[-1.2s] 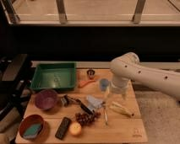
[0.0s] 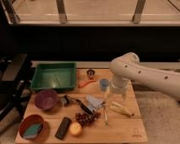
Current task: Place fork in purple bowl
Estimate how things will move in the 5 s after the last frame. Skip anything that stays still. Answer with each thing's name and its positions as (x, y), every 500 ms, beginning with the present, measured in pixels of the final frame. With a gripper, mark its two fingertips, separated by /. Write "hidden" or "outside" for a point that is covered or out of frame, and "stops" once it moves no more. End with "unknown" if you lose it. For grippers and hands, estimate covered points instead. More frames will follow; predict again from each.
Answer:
metal fork: (105, 113) (105, 113) (105, 113) (105, 113) (105, 113) (105, 113) (105, 113) (105, 113) (104, 114) (104, 108) (105, 101)
robot's right gripper: (107, 98)/(126, 98) (107, 98)/(126, 98) (107, 98)/(126, 98) (100, 99)/(117, 99) (94, 104)/(111, 104) (95, 105)/(112, 106) (97, 109)/(113, 111) (98, 109)/(113, 111) (104, 110)/(108, 111) (106, 109)/(107, 110) (107, 99)/(108, 100)

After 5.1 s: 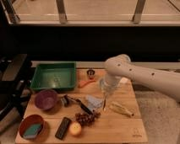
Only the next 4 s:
metal fork: (105, 100) (92, 92) (86, 89) (79, 88) (63, 87) (47, 88) (42, 92) (37, 96) (44, 94)
robot's right gripper: (107, 97)/(108, 97) (92, 86)/(93, 86) (87, 85)/(89, 85) (85, 83)/(86, 83) (64, 81)/(65, 81) (41, 83)/(42, 83) (29, 91)/(36, 89) (29, 92)/(45, 90) (33, 94)/(49, 93)

